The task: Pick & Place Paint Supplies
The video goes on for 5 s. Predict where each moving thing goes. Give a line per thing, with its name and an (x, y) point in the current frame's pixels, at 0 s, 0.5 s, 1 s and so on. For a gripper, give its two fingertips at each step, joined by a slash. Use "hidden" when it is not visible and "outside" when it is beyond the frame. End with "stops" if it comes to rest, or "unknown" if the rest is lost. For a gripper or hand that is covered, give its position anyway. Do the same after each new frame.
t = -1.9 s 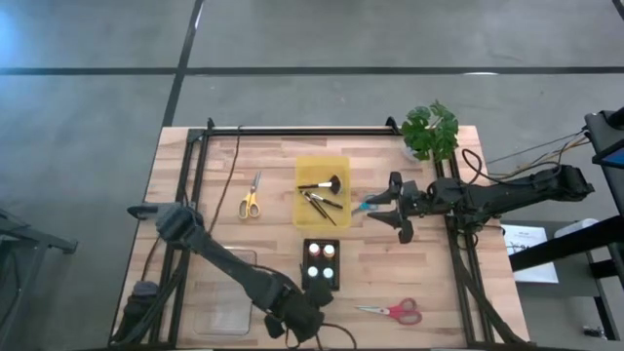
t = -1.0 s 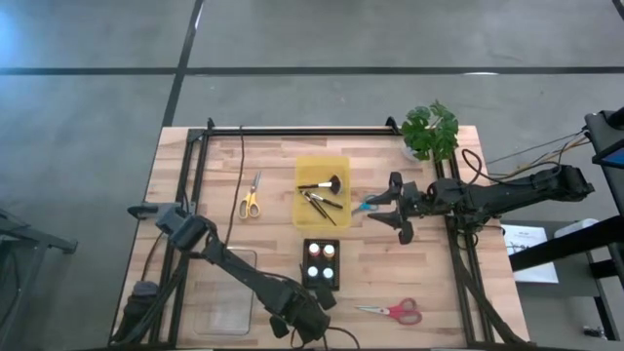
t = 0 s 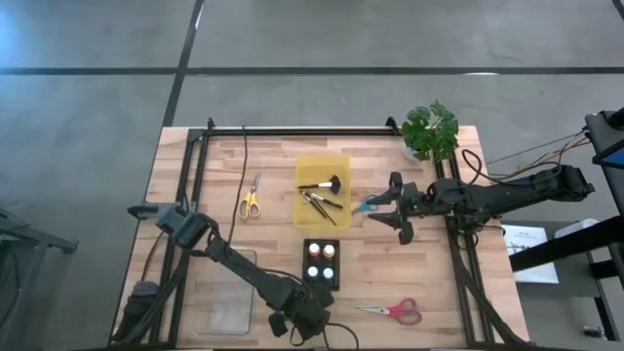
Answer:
thin black paintbrush: (303, 284) (301, 281) (301, 277) hidden hidden (342, 193) stops
robot's left gripper: (310, 310)/(309, 311) (313, 309)/(313, 309) (312, 310)/(312, 310) (331, 265)/(331, 265) (342, 200)/(342, 200) (336, 191)/(334, 196) (334, 230)/(329, 237) (316, 262)/(309, 269) (318, 256)/(312, 263) (318, 253)/(313, 260) (317, 249)/(312, 256)
robot's right gripper: (367, 215)/(365, 203) (367, 216)/(365, 204) (367, 217)/(366, 205) (367, 217)/(366, 205) (367, 217)/(365, 206) (366, 212)/(367, 201) (371, 236)/(370, 226) (383, 288)/(381, 278) (389, 297)/(392, 285) (395, 319)/(398, 300) (396, 324)/(397, 302)

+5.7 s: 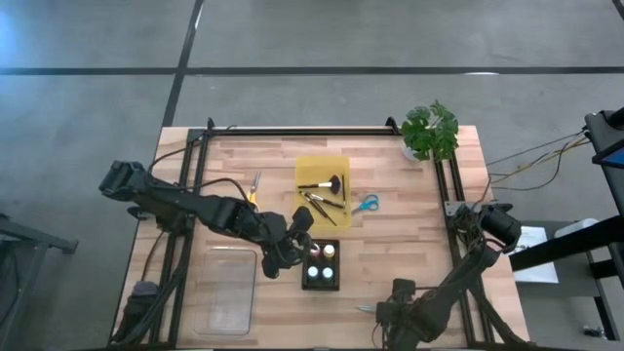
red-handled scissors: (395, 311) (395, 311) (395, 311) (394, 312) (394, 313) (394, 313) (394, 313) (394, 313) (387, 295) (380, 277) (369, 256)
robot's left gripper: (317, 249)/(312, 256) (317, 249)/(311, 256) (316, 249)/(310, 256) (316, 249)/(310, 256) (315, 249)/(310, 256) (315, 249)/(310, 256) (315, 249)/(310, 256) (315, 249)/(310, 256) (315, 249)/(310, 256) (302, 239)/(298, 247) (287, 233)/(283, 242)
robot's right gripper: (391, 325)/(393, 303) (391, 321)/(392, 307) (391, 315)/(392, 308) (391, 311)/(391, 310) (396, 322)/(397, 312) (405, 328)/(406, 316) (405, 336)/(406, 324) (404, 332)/(405, 322) (403, 324)/(403, 324) (398, 305)/(398, 305) (372, 271)/(372, 271)

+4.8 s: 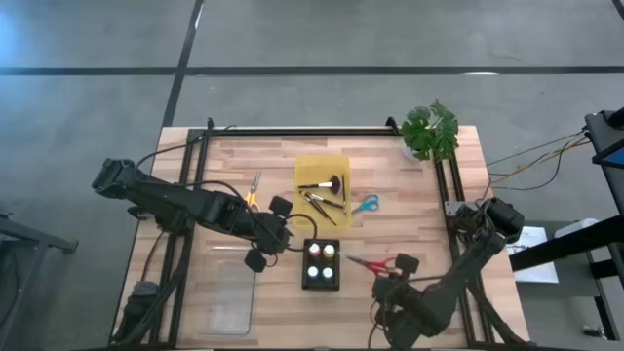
red-handled scissors: (375, 266) (359, 242) (351, 222) (353, 212) (349, 209) (338, 206) (331, 205) (311, 206) (281, 218) (232, 261) (229, 279)
robot's left gripper: (294, 235)/(290, 244) (287, 234)/(284, 242) (314, 225)/(312, 234) (319, 213)/(320, 224) (323, 205)/(323, 227) (323, 200)/(324, 222) (324, 202)/(324, 204) (323, 197)/(323, 197) (287, 216)/(287, 216) (238, 265)/(238, 265) (238, 284)/(238, 284)
robot's right gripper: (381, 280)/(381, 280) (356, 258)/(356, 258) (352, 227)/(352, 226) (353, 219)/(353, 219) (349, 217)/(349, 217) (336, 212)/(336, 212) (332, 210)/(333, 210) (328, 222)/(336, 210) (340, 250)/(352, 230) (345, 254)/(357, 233) (345, 254)/(357, 234)

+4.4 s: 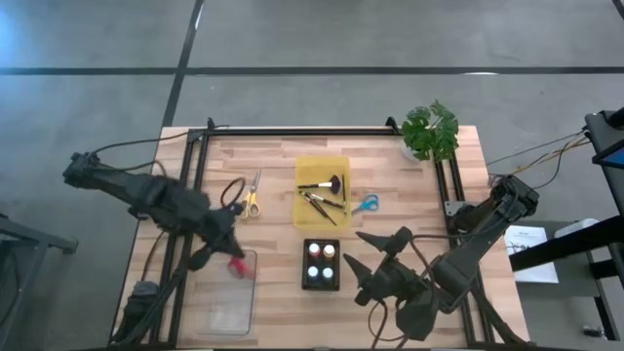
red-handled scissors: (233, 257) (230, 275) (227, 293) (228, 299) (230, 303) stops
robot's left gripper: (245, 257)/(245, 257) (237, 281)/(237, 281) (238, 289)/(238, 289) (237, 291)/(233, 297) (248, 273)/(243, 282) (256, 198)/(260, 205) (254, 196)/(259, 201) (239, 207)/(245, 213) (236, 209)/(241, 215) (238, 206)/(244, 211) (236, 211)/(237, 211)

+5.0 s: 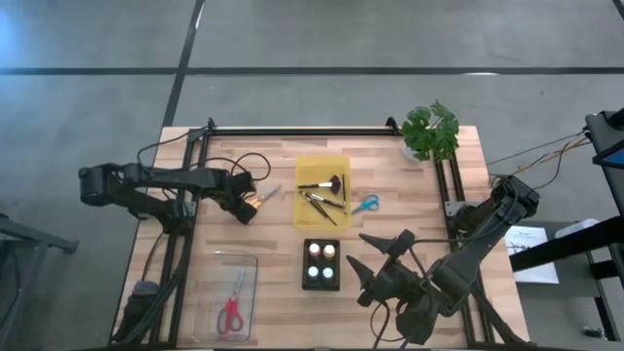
yellow-handled scissors: (258, 200) (257, 195) (241, 194) (232, 243) (229, 280) (234, 289) (242, 289) stops
robot's left gripper: (236, 211)/(237, 211) (240, 201)/(241, 202) (220, 200)/(220, 201) (218, 238)/(218, 240) (226, 268)/(226, 269) (229, 265)/(228, 266) (235, 256)/(230, 264) (247, 256)/(243, 264) (252, 240)/(249, 249) (257, 222)/(255, 232) (258, 220)/(256, 230)
robot's right gripper: (347, 254)/(360, 235) (347, 254)/(359, 235) (347, 254)/(359, 235) (347, 254)/(360, 235) (347, 254)/(360, 234) (347, 254)/(360, 234) (347, 254)/(360, 234) (356, 254)/(364, 234) (383, 236)/(390, 218) (372, 220)/(377, 204) (373, 220)/(374, 209)

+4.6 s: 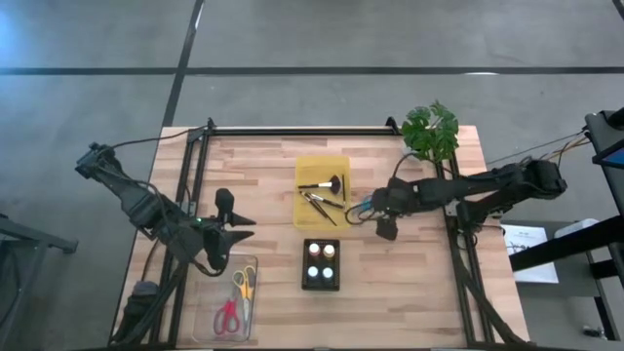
blue-handled scissors: (366, 206) (366, 206) (366, 206) (366, 206) (368, 207) (377, 219) (356, 214) (335, 210) (328, 209) stops
robot's left gripper: (257, 222)/(255, 232) (258, 220)/(256, 230) (258, 223)/(255, 233) (258, 224)/(255, 234) (258, 224)/(255, 234) (260, 223)/(258, 232) (277, 222)/(277, 233) (292, 214)/(293, 231) (304, 209)/(306, 228) (318, 207)/(321, 224) (323, 215)/(323, 216)
robot's right gripper: (375, 220)/(379, 204) (373, 221)/(374, 211) (370, 213)/(371, 207) (372, 214)/(373, 209) (378, 215)/(378, 215) (383, 224)/(383, 224) (367, 214)/(367, 214) (342, 213)/(342, 213) (334, 211)/(334, 211) stops

